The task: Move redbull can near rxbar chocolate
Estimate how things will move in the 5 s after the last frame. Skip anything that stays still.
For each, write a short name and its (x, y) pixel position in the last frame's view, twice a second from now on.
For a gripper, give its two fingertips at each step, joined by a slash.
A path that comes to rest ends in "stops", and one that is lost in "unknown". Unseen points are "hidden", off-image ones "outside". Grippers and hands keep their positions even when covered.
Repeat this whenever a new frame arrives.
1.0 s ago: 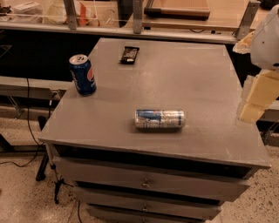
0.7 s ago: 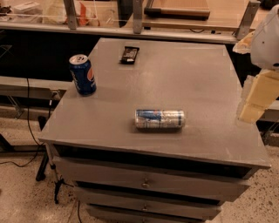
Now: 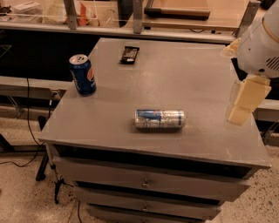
silver and blue Red Bull can: (160, 119) (160, 119) (160, 119) (160, 119) (160, 119) (160, 118) (160, 115) (164, 110) (164, 101) (159, 87) (156, 69)
robot gripper: (233, 125)/(222, 54) (217, 129)/(205, 63) (200, 136)/(187, 73) (189, 139)/(175, 81) (182, 140)/(171, 89) (178, 136)/(171, 97) (176, 127)/(172, 105) (180, 121)/(176, 99) (182, 114)/(178, 91) (176, 98)/(174, 77) (172, 80)/(171, 61)

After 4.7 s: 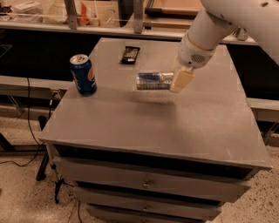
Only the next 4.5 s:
silver and blue Red Bull can: (157, 81) (155, 64) (155, 55) (156, 51) (156, 47) (154, 51) (153, 53) (152, 54) (151, 55) hidden
robot gripper: (174, 91)/(172, 71) (171, 74)/(170, 55) (169, 66)/(170, 48) (168, 62)/(170, 46) (167, 59)/(170, 43) (165, 62)/(168, 47) (164, 64)/(166, 49) (163, 66)/(165, 50) (161, 67)/(164, 51) (160, 71)/(165, 46)

